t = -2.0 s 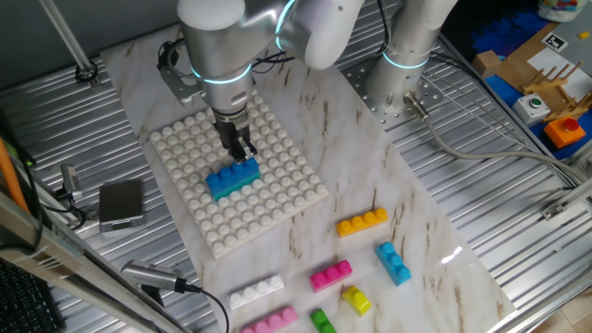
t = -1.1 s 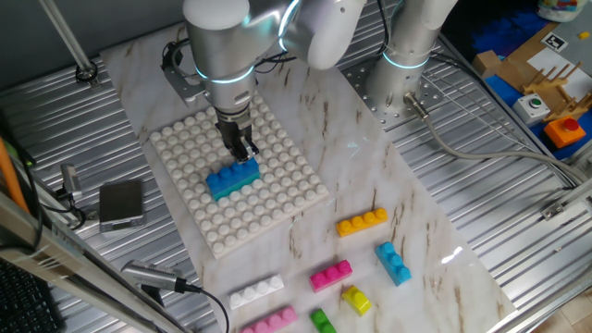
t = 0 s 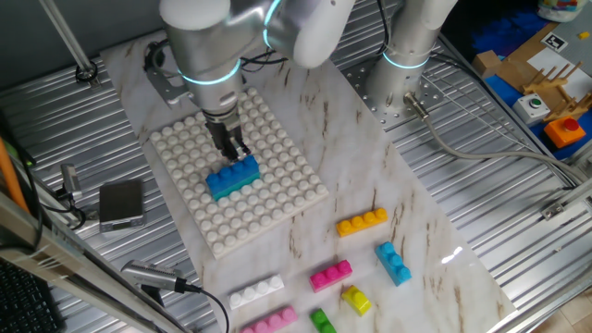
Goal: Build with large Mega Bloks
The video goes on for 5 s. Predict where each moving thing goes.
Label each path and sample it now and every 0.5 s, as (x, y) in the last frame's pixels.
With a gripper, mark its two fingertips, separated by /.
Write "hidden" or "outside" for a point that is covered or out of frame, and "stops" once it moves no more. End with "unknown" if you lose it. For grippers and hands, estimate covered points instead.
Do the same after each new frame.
gripper: (231, 161)/(231, 161) (225, 165)/(225, 165) (224, 165)/(224, 165) (224, 165)/(224, 165) (225, 164)/(225, 164) (225, 165)/(225, 165) (231, 197)/(231, 197) (241, 233)/(241, 233) (242, 232)/(242, 232) (242, 233)/(242, 233) (242, 254)/(242, 254)

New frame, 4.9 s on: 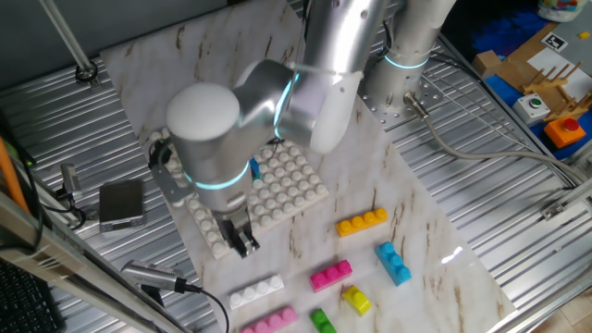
white four-stud block: (256, 292) (256, 292) (256, 292) (256, 292) (256, 292) (257, 293) (257, 291) (256, 278) (255, 253) (256, 229) (254, 227)
gripper: (242, 248)/(242, 248) (244, 274)/(244, 274) (248, 286)/(244, 279) (255, 295)/(247, 281) (258, 298)/(250, 283) (262, 300)/(254, 286) (261, 295)/(256, 286) (260, 284)/(255, 276) (255, 251)/(250, 244) (259, 230)/(254, 223) (259, 231)/(253, 224)

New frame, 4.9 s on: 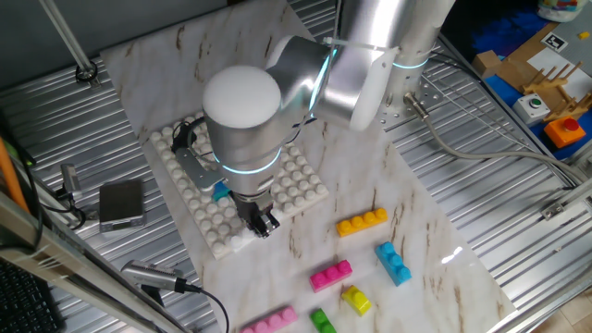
white four-stud block: (255, 231) (251, 212) (247, 193) (242, 174) (242, 175) (238, 170) (234, 166) stops
gripper: (259, 231)/(253, 224) (258, 232)/(253, 224) (246, 192)/(241, 185) (245, 171)/(239, 165) (243, 174)/(239, 167) (239, 169)/(235, 162) (234, 165)/(230, 158) stops

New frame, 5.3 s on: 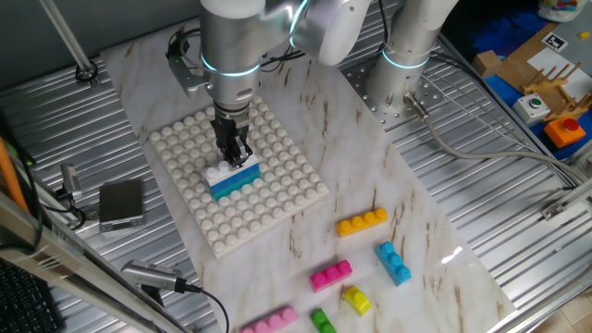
gripper: (233, 168)/(229, 162) (233, 168)/(229, 162) (233, 168)/(229, 162) (233, 167)/(229, 161) (234, 166)/(229, 160) (234, 166)/(229, 160) (236, 164)/(228, 153) (238, 163)/(226, 149) stops

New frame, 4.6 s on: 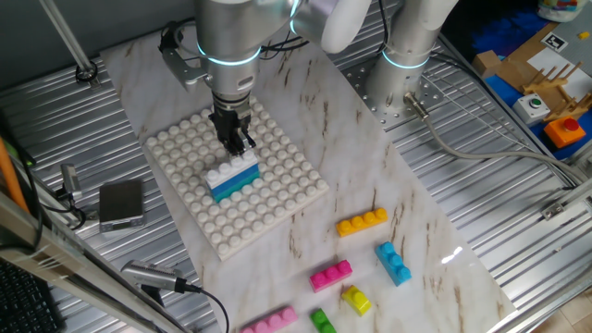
gripper: (238, 163)/(226, 149) (238, 163)/(226, 149) (219, 169)/(219, 169) (219, 168)/(219, 168) (217, 169)/(217, 169) (217, 170)/(217, 170) (218, 170)/(218, 170) (219, 167)/(219, 167) stops

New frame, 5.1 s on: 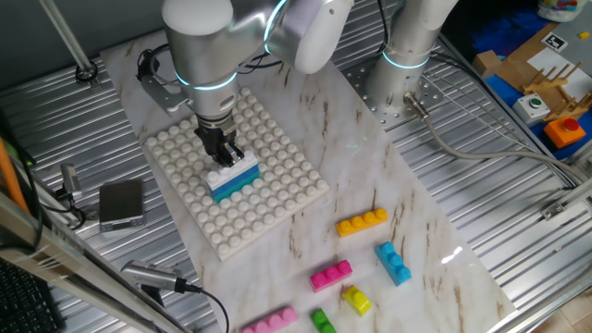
gripper: (223, 167)/(223, 167) (222, 169)/(222, 169) (223, 169)/(223, 169) (225, 168)/(225, 168) (236, 163)/(236, 163) (241, 160)/(241, 160) (240, 159)/(240, 159) (241, 159)/(241, 159) (247, 155)/(247, 155) (246, 158)/(246, 158) (245, 160)/(245, 160)

